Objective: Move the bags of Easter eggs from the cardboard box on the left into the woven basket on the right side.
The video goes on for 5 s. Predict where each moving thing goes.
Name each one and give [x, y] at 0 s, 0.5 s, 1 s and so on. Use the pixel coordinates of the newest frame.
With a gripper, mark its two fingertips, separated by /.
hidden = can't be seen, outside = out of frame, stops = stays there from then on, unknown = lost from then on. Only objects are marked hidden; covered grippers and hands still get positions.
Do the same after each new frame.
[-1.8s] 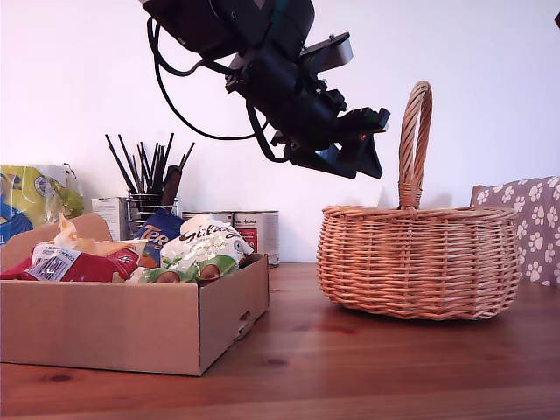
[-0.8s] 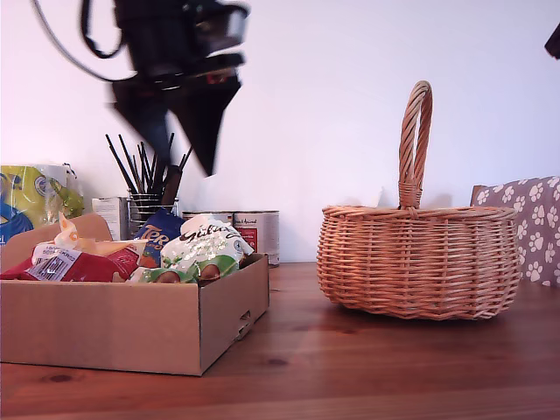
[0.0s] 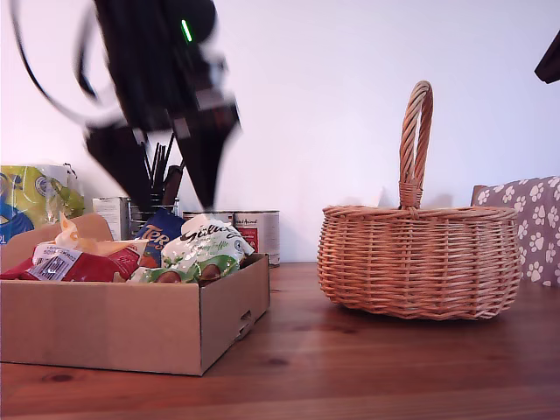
white and green Galaxy egg bag: [166, 296] [166, 296] [166, 296] [167, 297] [168, 299] [222, 233] [289, 150] [350, 184] [318, 241] [286, 299] [273, 322]
robot's left gripper: [147, 207]/[206, 206] [144, 264]/[206, 268] [139, 297]/[201, 303] [148, 305]/[202, 308] [167, 311]/[186, 313] [173, 233]/[186, 232] [285, 131]/[295, 125] [373, 49]/[384, 42] [368, 90]/[379, 83] [302, 114]/[312, 108] [219, 90]/[221, 89]
robot's right gripper: [536, 79]/[537, 80] [537, 79]/[538, 79] [536, 78]/[537, 78] [535, 77]/[536, 78] [535, 77]/[536, 78] [535, 77]/[536, 78] [536, 77]/[536, 78] [536, 77]/[536, 78] [536, 78]/[536, 78] [534, 77]/[535, 77] [449, 117]/[449, 117]

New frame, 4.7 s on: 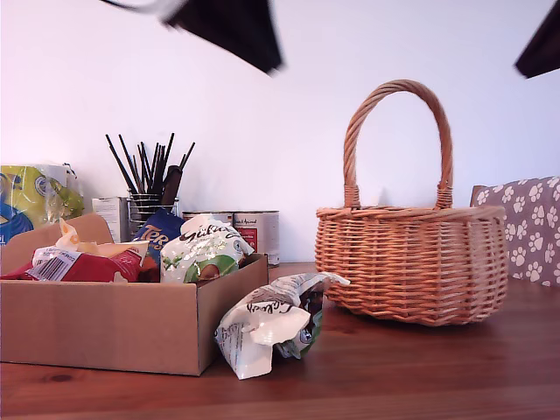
white and green Galaxy egg bag: [273, 322] [273, 322] [273, 322] [271, 322] [270, 315] [277, 310] [308, 167] [413, 130] [440, 136] hidden hidden
robot's left gripper: [273, 73]/[278, 70] [193, 124]/[195, 123] [179, 123]/[182, 122] [175, 141]/[177, 140] [181, 137]/[183, 137] [184, 135]/[186, 134] [184, 135]/[185, 134] [184, 134]/[186, 134] [185, 133]/[187, 132] [186, 132]/[188, 131] [164, 132]/[166, 131]
robot's right gripper: [512, 78]/[513, 78] [389, 125]/[395, 128] [323, 262]/[317, 227] [299, 344]/[284, 290] [289, 348]/[284, 312] [294, 328]/[296, 320] [331, 185]/[333, 180] [474, 157]/[478, 151] [452, 164]/[458, 159] [442, 159]/[473, 144] [473, 66]/[476, 66]

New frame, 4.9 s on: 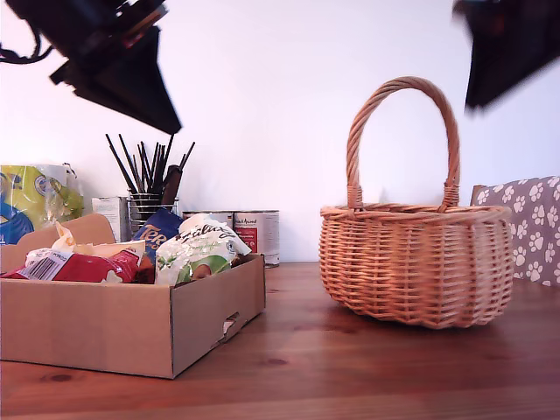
white and green Galaxy egg bag: [200, 254] [200, 254] [198, 254] [195, 253] [191, 253] [183, 256] [176, 263] [167, 268] [163, 259] [160, 245] [249, 130]
cardboard box: [123, 304] [123, 304] [123, 304] [123, 304] [123, 304] [123, 304] [123, 304] [121, 299] [119, 296] stops
robot's left gripper: [171, 130]/[173, 130] [115, 152]/[117, 152] [159, 122]/[167, 121] [207, 157]/[227, 167] [209, 235]/[225, 239] [185, 271]/[198, 260] [192, 271]/[207, 257] [176, 285]/[196, 286] [178, 282]/[183, 284] [181, 257]/[183, 257] [259, 113]/[261, 111]
robot's right gripper: [469, 99]/[475, 98] outside outside outside outside outside outside stops

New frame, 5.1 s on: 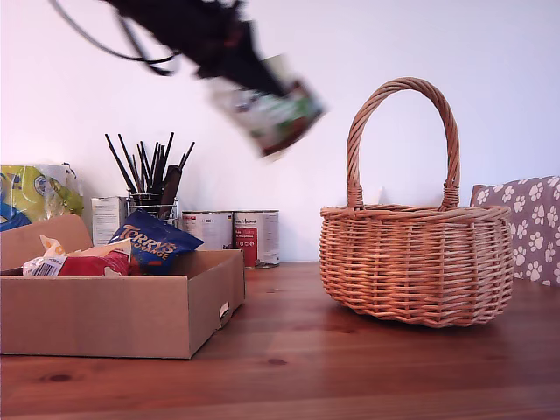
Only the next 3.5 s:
white and green Galaxy egg bag: [269, 105] [343, 133] [354, 124] [413, 213] [464, 224] stops
robot's left gripper: [283, 100]/[286, 98] [350, 124]/[352, 122] [364, 112]/[366, 110] [366, 119]/[376, 101] [350, 116]/[353, 109] [242, 85]/[242, 85] [175, 131]/[176, 131] [123, 59]/[123, 59]
robot's right gripper: outside outside outside outside outside outside [500, 13]/[501, 13] outside

